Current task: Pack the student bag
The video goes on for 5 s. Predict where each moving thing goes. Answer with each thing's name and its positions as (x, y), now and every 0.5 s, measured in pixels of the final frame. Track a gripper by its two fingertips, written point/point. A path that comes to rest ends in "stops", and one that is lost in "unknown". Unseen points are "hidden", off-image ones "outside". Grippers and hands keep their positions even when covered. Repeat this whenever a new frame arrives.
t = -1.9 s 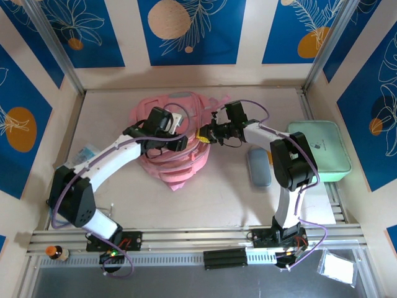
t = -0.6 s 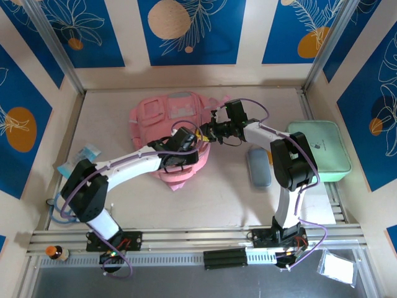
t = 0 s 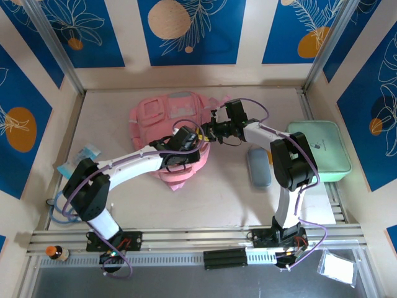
pink backpack: (171, 136) (171, 136) (180, 133) (183, 130) (184, 130) (187, 130) (189, 130) (190, 130) (189, 130) (176, 131) (177, 131)
robot's left gripper: (192, 156)/(196, 155) (191, 154)/(191, 154) (176, 159)/(176, 159) (193, 153)/(193, 153) (195, 154)/(195, 154) (186, 156)/(186, 156) (168, 153)/(168, 153) (160, 143)/(160, 143) (145, 134)/(154, 134) (131, 131)/(147, 129) (140, 128)/(160, 126)
robot's right gripper: (195, 135)/(196, 136) (199, 135)/(199, 135) (210, 128)/(211, 130) (200, 130)/(205, 138) (200, 132)/(202, 136) (205, 131)/(206, 132) (207, 128)/(208, 129) (207, 128)/(208, 129) (204, 130)/(205, 131) (190, 137)/(198, 144) (241, 156)/(260, 162)

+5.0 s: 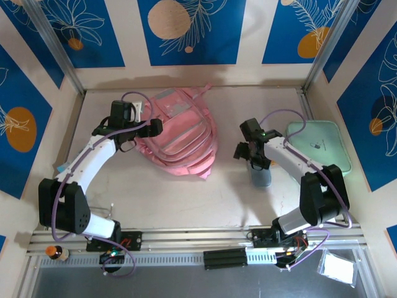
pink backpack: (177, 131) (177, 131) (177, 131) (177, 131) (176, 131) (174, 131) (172, 130) (176, 130) (181, 131) (186, 132) (187, 132)
blue-grey pencil case: (259, 167) (253, 165) (241, 162) (239, 161) (239, 160) (237, 154) (235, 150) (228, 143) (214, 136) (196, 130) hidden
robot's left gripper: (140, 128)/(160, 126) (144, 127)/(163, 125) (151, 125)/(170, 124) (160, 125)/(179, 127) (172, 130)/(190, 137) (178, 139)/(188, 147) (182, 141)/(185, 144) (182, 127)/(182, 127) (191, 110)/(191, 110) (192, 107)/(192, 107) (194, 107)/(194, 107)
robot's right gripper: (241, 157)/(261, 163) (245, 166)/(263, 170) (230, 159)/(252, 161) (228, 164)/(249, 163) (232, 164)/(247, 164) (231, 158)/(246, 160) (229, 153)/(243, 157) (223, 146)/(236, 151) (199, 132)/(209, 140) (194, 124)/(206, 136) (192, 132)/(196, 137)

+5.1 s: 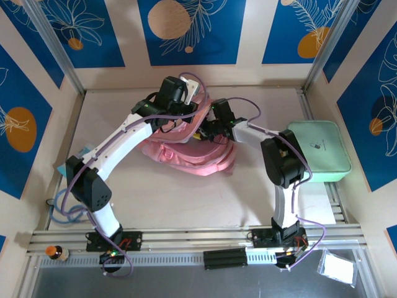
pink backpack: (187, 132) (187, 132) (187, 132) (187, 132) (187, 132) (187, 132) (191, 131) (202, 129) (212, 128) stops
robot's left gripper: (194, 107)/(194, 107) (194, 109)/(194, 109) (197, 117)/(203, 118) (160, 135)/(173, 130) (146, 149)/(152, 142) (152, 143)/(154, 138) (157, 138)/(157, 138) (182, 136)/(182, 136) stops
robot's right gripper: (188, 131)/(192, 134) (188, 128)/(193, 135) (224, 133)/(233, 142) (222, 130)/(236, 140) (216, 134)/(230, 143) (214, 133)/(228, 142) (205, 135)/(221, 141) (188, 145)/(201, 146) (194, 146)/(202, 147) (197, 145)/(203, 145) (202, 145)/(205, 145)

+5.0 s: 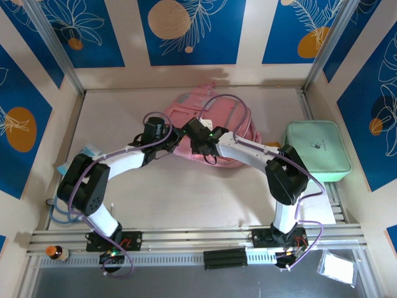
pink backpack: (212, 128) (212, 128) (211, 128) (211, 128) (211, 128) (209, 128) (203, 127) (191, 124) (191, 124) (190, 124) (187, 124)
robot's left gripper: (184, 134)/(184, 134) (183, 135)/(183, 135) (182, 134)/(182, 134) (182, 134)/(182, 134) (182, 134)/(182, 134) (179, 134)/(179, 134) (158, 131)/(161, 126) (159, 137)/(163, 128) (172, 136)/(175, 129) (176, 132)/(176, 131) (175, 132)/(175, 132)
robot's right gripper: (202, 145)/(205, 145) (213, 152)/(216, 152) (210, 157)/(216, 157) (208, 154)/(214, 154) (210, 152)/(213, 152) (221, 157)/(222, 157) (212, 153)/(212, 153) (180, 146)/(180, 146) (179, 146)/(179, 146) (184, 148)/(184, 148) (206, 146)/(206, 146)

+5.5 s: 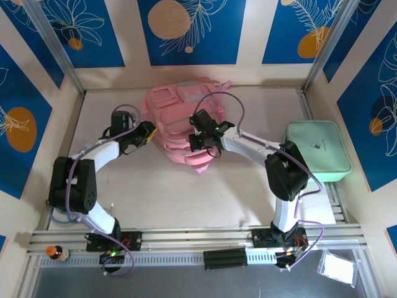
pink backpack: (184, 124) (179, 122) (178, 122) (178, 122) (178, 122) (177, 125) (178, 131) stops
robot's left gripper: (153, 134)/(156, 129) (148, 142)/(152, 135) (159, 140)/(161, 135) (161, 136)/(161, 136) (161, 136)/(161, 136) (157, 143)/(157, 143) (155, 148)/(155, 148) stops
robot's right gripper: (196, 143)/(196, 143) (168, 144)/(168, 144) (167, 146)/(167, 146) (187, 146)/(187, 146) (197, 144)/(197, 144) (206, 145)/(206, 145) (213, 133)/(214, 132) (216, 127)/(225, 127) (198, 129)/(209, 130) (189, 133)/(200, 133) (191, 143)/(199, 140)

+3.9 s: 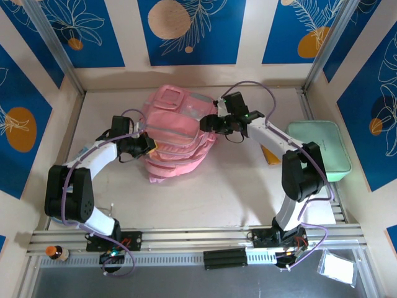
robot's left gripper: (156, 147)/(156, 147) (156, 147)/(156, 147) (156, 147)/(156, 147) (156, 147)/(156, 147) (156, 147)/(156, 147) (156, 147)/(156, 147) (158, 146)/(158, 146) (159, 146)/(161, 144) (164, 142)/(173, 140) (186, 150)/(197, 152) (186, 151)/(190, 152)
robot's right gripper: (202, 127)/(212, 128) (190, 131)/(202, 131) (190, 142)/(200, 140) (193, 143)/(201, 140) (197, 143)/(204, 140) (201, 144)/(202, 144) (198, 150)/(198, 150) (189, 154)/(191, 153) (204, 137)/(214, 136) (211, 130)/(223, 135) (213, 128)/(223, 134)

